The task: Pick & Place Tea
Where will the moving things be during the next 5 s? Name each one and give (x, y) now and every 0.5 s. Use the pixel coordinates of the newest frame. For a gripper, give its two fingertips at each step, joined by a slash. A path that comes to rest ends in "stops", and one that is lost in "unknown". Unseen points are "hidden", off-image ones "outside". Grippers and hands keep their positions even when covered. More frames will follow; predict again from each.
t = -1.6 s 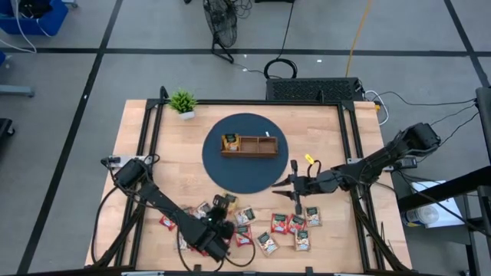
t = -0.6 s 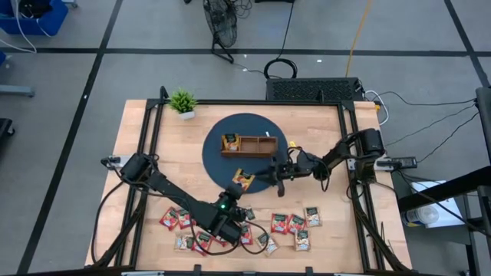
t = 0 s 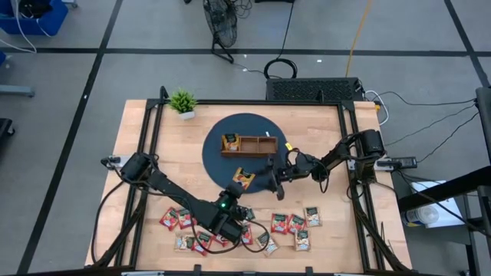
yellow tea packet: (243, 179) (244, 180) (244, 181) (248, 179) (255, 172) (256, 175) (257, 176) (255, 176) (253, 175) (251, 162) (241, 152)
robot's left gripper: (241, 182)/(240, 182) (241, 182)/(241, 182) (242, 184)/(241, 185) (245, 199)/(244, 203) (247, 190)/(247, 192) (254, 176)/(255, 184) (254, 167)/(255, 177) (254, 166)/(255, 175) (260, 175)/(259, 180) (253, 164)/(253, 164) (234, 141)/(234, 141)
robot's right gripper: (253, 183)/(251, 174) (247, 179)/(246, 173) (247, 179)/(247, 179) (252, 171)/(252, 171) (259, 169)/(259, 169) (259, 171)/(259, 171) (260, 175)/(260, 175) stops

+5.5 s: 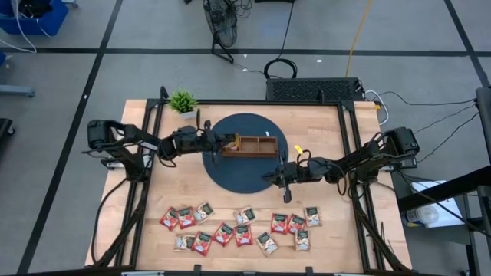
robot's left gripper: (232, 142)/(232, 142) (237, 144)/(237, 144) (237, 141)/(237, 142) (235, 138)/(236, 143) (231, 129)/(234, 139) (201, 135)/(201, 146) (198, 148)/(198, 158) stops
robot's right gripper: (260, 177)/(260, 176) (260, 177)/(260, 176) (260, 178)/(260, 177) (260, 179)/(260, 176) (260, 180)/(260, 176) (261, 182)/(260, 178) (268, 208)/(266, 204) (293, 242)/(289, 228) (304, 254)/(301, 242) (307, 242)/(307, 236) (301, 248)/(301, 248)

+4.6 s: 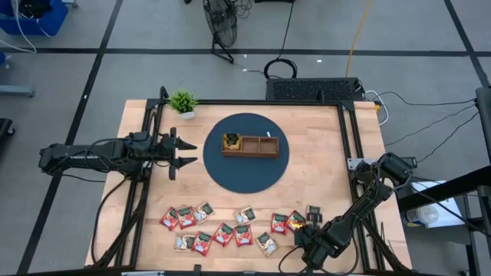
beige tea packet: hidden hidden (271, 192) (264, 177) (256, 158) (249, 143) (248, 142) (248, 142) (246, 135) (246, 133) (247, 141)
robot's left gripper: (199, 148)/(199, 159) (199, 148)/(199, 159) (199, 148)/(199, 159) (200, 147)/(200, 158) (216, 141)/(217, 152) (236, 131)/(238, 141) (247, 129)/(251, 139) (246, 128)/(250, 136) (248, 134)/(248, 134) (246, 130)/(246, 130) (248, 140)/(248, 140)
robot's right gripper: (307, 243)/(307, 239) (298, 243)/(297, 243) (273, 199)/(273, 199) (256, 175)/(256, 175) (248, 156)/(248, 156) (245, 145)/(245, 145) (245, 144)/(245, 144) (247, 142)/(247, 142) (246, 144)/(246, 143) (251, 148)/(252, 145) (266, 139)/(267, 133)

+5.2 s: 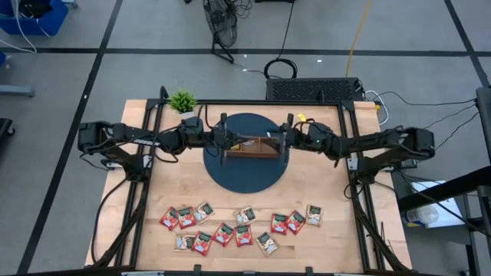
beige tea packet: (247, 141) (247, 141) (247, 141) (250, 140) (255, 140) (263, 140) (268, 140) stops
robot's left gripper: (248, 140)/(248, 140) (248, 139)/(248, 139) (248, 139)/(248, 139) (248, 139)/(248, 140) (247, 132)/(247, 134) (244, 128)/(244, 130) stops
robot's right gripper: (262, 140)/(263, 130) (253, 144)/(254, 135) (253, 142)/(253, 136) (254, 132)/(254, 132) (263, 127)/(263, 127) (271, 135)/(271, 135) (273, 139)/(273, 139) (271, 139)/(271, 139) (271, 137)/(271, 137) (270, 137)/(271, 133) (267, 153)/(268, 145)

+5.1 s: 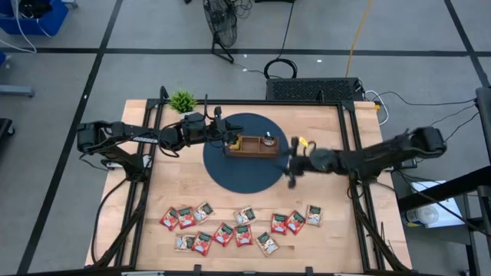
beige tea packet: (314, 215) hidden (314, 215) (314, 215) (313, 218) (296, 189) (272, 153) (267, 144) (263, 137) stops
robot's left gripper: (244, 128)/(245, 130) (244, 128)/(245, 130) (244, 128)/(245, 130) (244, 128)/(245, 130) (244, 128)/(245, 130) (244, 128)/(245, 130) (245, 125)/(246, 126) (252, 132)/(253, 135) (262, 126)/(265, 134) (262, 125)/(264, 131) (261, 124)/(263, 130)
robot's right gripper: (270, 165)/(271, 156) (305, 214)/(304, 203) (312, 226)/(312, 216) (315, 223)/(316, 213) (317, 219)/(317, 219) (294, 190)/(294, 190) (272, 153)/(272, 153) (263, 142)/(263, 142) stops

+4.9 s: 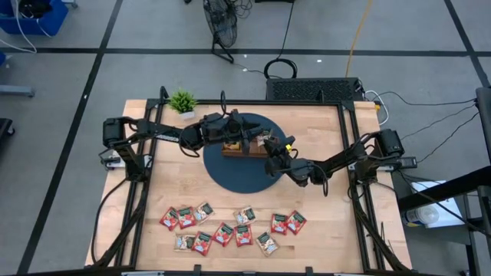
robot's left gripper: (261, 124)/(263, 130) (264, 136)/(264, 136) (263, 129)/(263, 130) (264, 135)/(264, 135) (264, 136)/(264, 136) (263, 137)/(263, 137) (264, 138)/(264, 139) (256, 123)/(257, 127) (252, 115)/(252, 118) stops
robot's right gripper: (263, 140)/(264, 140) (261, 142)/(262, 142) (259, 159)/(261, 154) (272, 138)/(274, 130) (266, 134)/(267, 127) (262, 139)/(262, 138) (272, 133)/(272, 133) (278, 136)/(278, 136) (270, 143)/(270, 143) (269, 143)/(269, 143) (273, 141)/(273, 141)

